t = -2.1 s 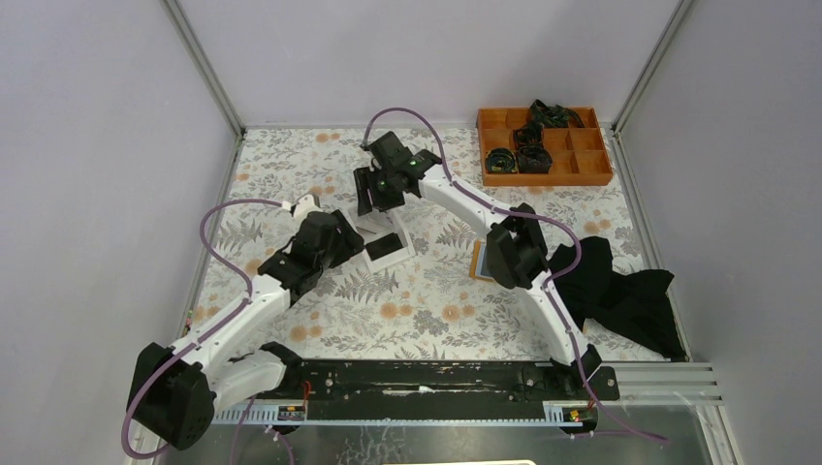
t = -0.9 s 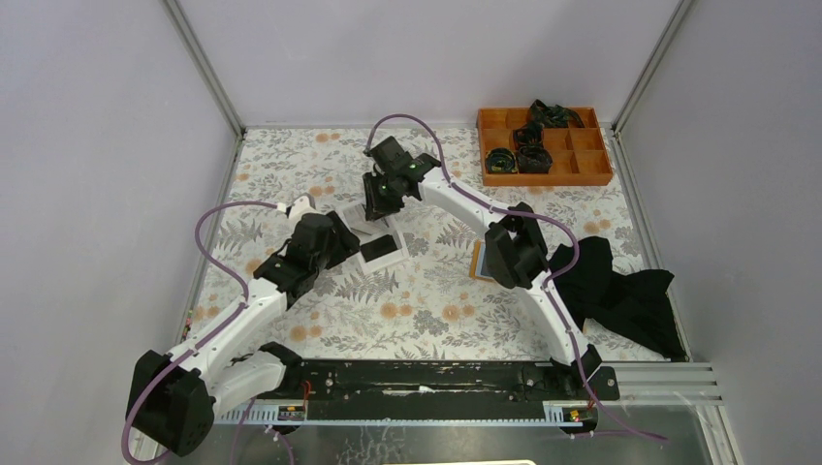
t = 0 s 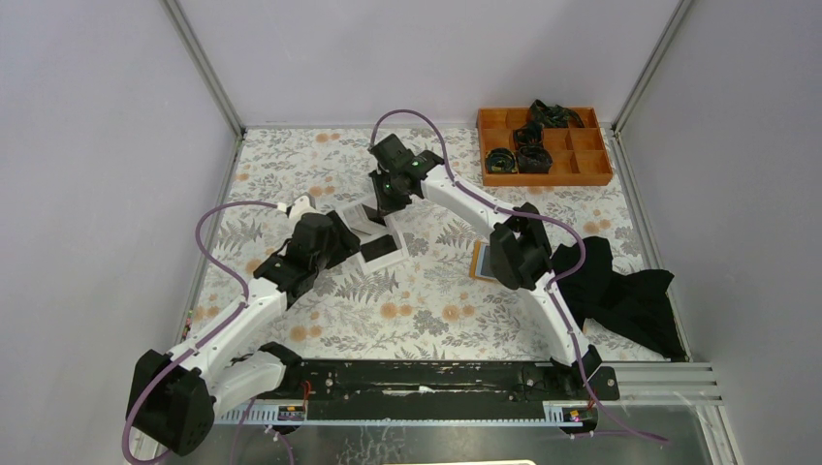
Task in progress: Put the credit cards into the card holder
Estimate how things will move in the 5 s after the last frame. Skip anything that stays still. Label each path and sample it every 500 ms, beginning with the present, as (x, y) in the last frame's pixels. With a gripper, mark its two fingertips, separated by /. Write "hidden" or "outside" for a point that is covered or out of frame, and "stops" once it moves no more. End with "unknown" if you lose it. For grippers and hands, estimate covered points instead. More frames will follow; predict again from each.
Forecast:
white card with black stripe: (378, 215) (379, 213) (395, 210) (425, 210) (425, 229) (424, 242) (422, 243) (430, 245) (437, 242) (451, 250) (466, 258)
robot's left gripper: (339, 249)/(360, 239) (340, 250)/(360, 239) (345, 233)/(366, 222) (379, 208)/(397, 203) (416, 219)/(424, 220) (421, 230)/(426, 232) (425, 233)/(425, 233) (426, 228)/(426, 228) (435, 231)/(435, 231) (452, 243)/(452, 243) (466, 250)/(466, 250)
robot's right gripper: (380, 214)/(382, 214) (386, 213)/(386, 213) (393, 197)/(393, 197) (435, 204)/(435, 204) (440, 232)/(440, 232) (436, 231)/(436, 231) (435, 233)/(435, 233) (433, 221)/(445, 224) (469, 213)/(490, 215) (505, 259)/(518, 263) (522, 263)/(522, 263)

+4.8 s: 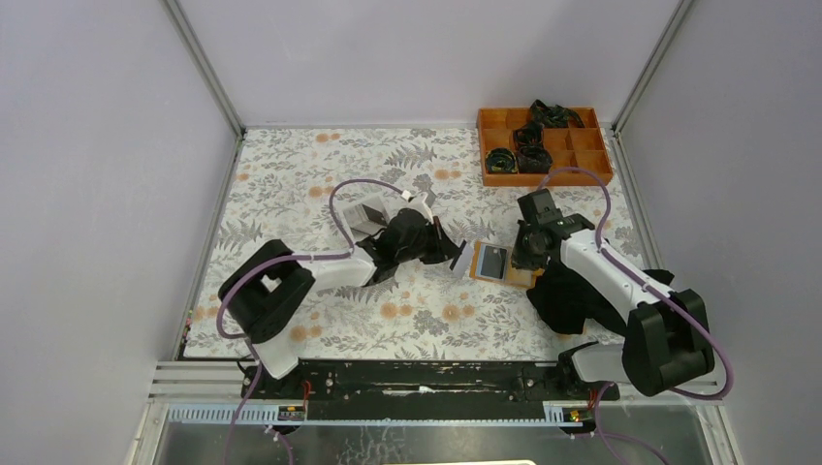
white card with black stripe: (462, 258) (473, 257) (475, 256) (477, 256) (478, 256) (480, 256) (482, 256) (483, 256) (488, 256) (501, 258) (502, 260)
robot's left gripper: (461, 250)/(461, 250) (469, 249)/(469, 249) (473, 246)/(473, 246) (471, 245)/(471, 245) (472, 247)/(472, 247) (474, 247)/(474, 247) (477, 249)/(477, 249) (477, 249)/(477, 249) (483, 248)/(483, 248) (498, 247)/(498, 247) (500, 253)/(500, 253)
robot's right gripper: (515, 264)/(517, 265) (530, 263)/(530, 263) (533, 265)/(533, 265) (536, 270)/(536, 270) stops

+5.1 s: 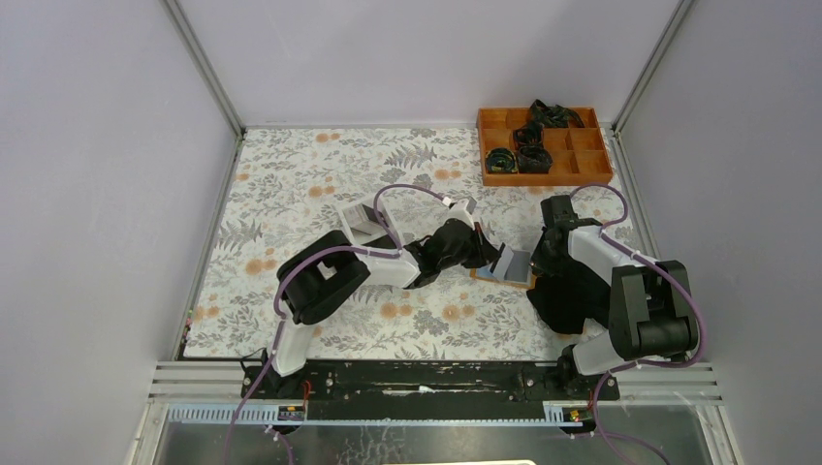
white card with black stripe: (502, 261) (501, 257) (500, 259) (498, 262) (496, 263) (480, 260) (468, 252) (467, 249) stops
orange card holder with blue sleeves: (503, 265) (503, 265) (503, 265) (503, 265) (503, 265) (488, 254) (474, 250) stops
robot's left gripper: (499, 252)/(499, 252) (496, 248)/(496, 248) (494, 251)/(494, 251) (493, 254)/(493, 254) (489, 256)/(489, 256) (474, 252)/(474, 252) (460, 244)/(460, 244) (460, 240)/(460, 240) stops
robot's right gripper: (538, 273)/(538, 273) (538, 273)/(538, 273) (538, 273)/(538, 273) (538, 273)/(538, 273) (537, 273)/(537, 273) (521, 260)/(521, 260) (504, 253)/(504, 253) stops

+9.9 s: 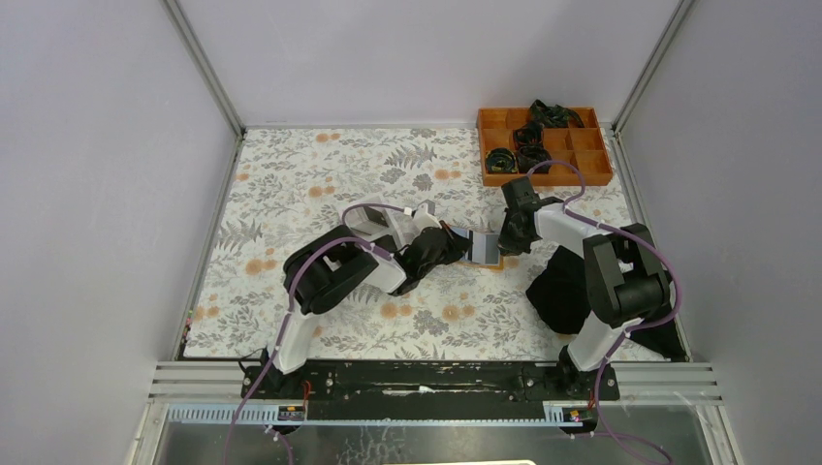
robot's left gripper: (470, 241)/(470, 241) (472, 246)/(475, 245) (475, 246)/(481, 244) (477, 246)/(484, 245) (477, 248)/(484, 247) (478, 253)/(484, 252) (480, 252)/(482, 252) (472, 253)/(487, 252) (460, 228)/(478, 226) (420, 259)/(441, 255) (419, 271)/(442, 264)

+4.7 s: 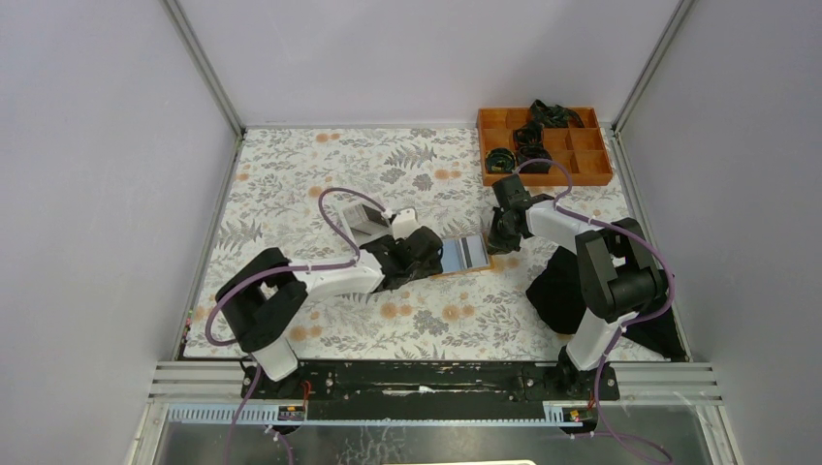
orange card holder with blue sleeves: (460, 254) (460, 254) (460, 253) (464, 250) (470, 248) (473, 249) (476, 249) (479, 249) stops
robot's left gripper: (414, 268)/(437, 263) (428, 267)/(450, 260) (432, 265)/(453, 257) (439, 259)/(459, 250) (457, 244)/(476, 235) (468, 246)/(487, 237) (474, 247)/(492, 238) (472, 251)/(489, 241) (472, 252)/(489, 241) (478, 246)/(496, 236) (477, 245)/(495, 235)
robot's right gripper: (491, 252)/(491, 252) (491, 252)/(491, 252) (491, 252)/(491, 252) (491, 252)/(491, 252) (489, 252)/(490, 252) (489, 252)/(490, 252) (490, 252)/(492, 253) (497, 253)/(503, 256) stops

